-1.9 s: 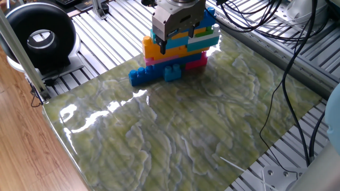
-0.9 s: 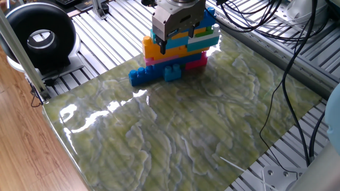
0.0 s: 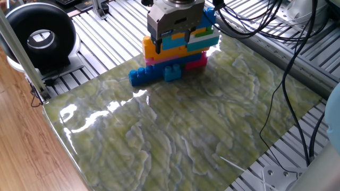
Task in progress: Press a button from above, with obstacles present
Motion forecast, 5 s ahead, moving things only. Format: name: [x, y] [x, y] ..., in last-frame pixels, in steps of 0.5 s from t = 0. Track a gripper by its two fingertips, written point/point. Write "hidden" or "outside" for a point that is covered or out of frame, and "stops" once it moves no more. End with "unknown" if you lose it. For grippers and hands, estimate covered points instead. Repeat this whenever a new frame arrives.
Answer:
gripper: [172, 48]/[174, 48] [172, 49]/[174, 48] [172, 46]/[174, 45] [176, 44]/[178, 43] [179, 45]/[181, 44] [179, 48]/[181, 47] [181, 50]/[183, 49] [181, 51]/[183, 50] [177, 50]/[179, 50] [176, 50]/[178, 49] [177, 39]/[179, 38]

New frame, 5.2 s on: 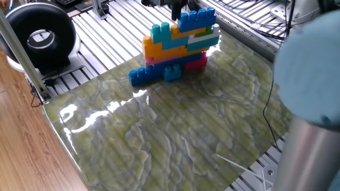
gripper: [176, 23]/[178, 22] [177, 12]/[178, 12] [179, 12]/[181, 11] [177, 4]/[179, 4] outside [176, 4]/[177, 3] [174, 12]/[176, 11] [174, 20]/[175, 20] [177, 25]/[178, 25] [180, 27]/[181, 27] [182, 28]/[184, 28]

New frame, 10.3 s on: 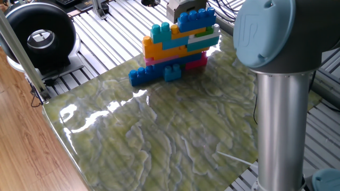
gripper: [183, 31]/[184, 31] [183, 32]/[184, 31] [182, 32]/[184, 32] [183, 31]/[184, 31] [182, 30]/[184, 30] [183, 27]/[184, 26] [184, 19]/[185, 19] [182, 8]/[184, 8] [182, 7]/[183, 6] stops

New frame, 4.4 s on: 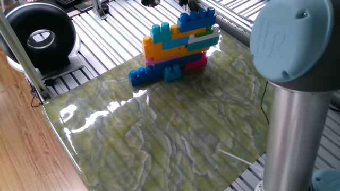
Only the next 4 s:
gripper: [181, 7]/[183, 7] [179, 6]/[180, 6] [181, 15]/[183, 14] [183, 23]/[185, 23] [188, 37]/[189, 37] [186, 43]/[188, 42] [184, 50]/[185, 50] [180, 52]/[182, 52] [182, 54]/[183, 53]

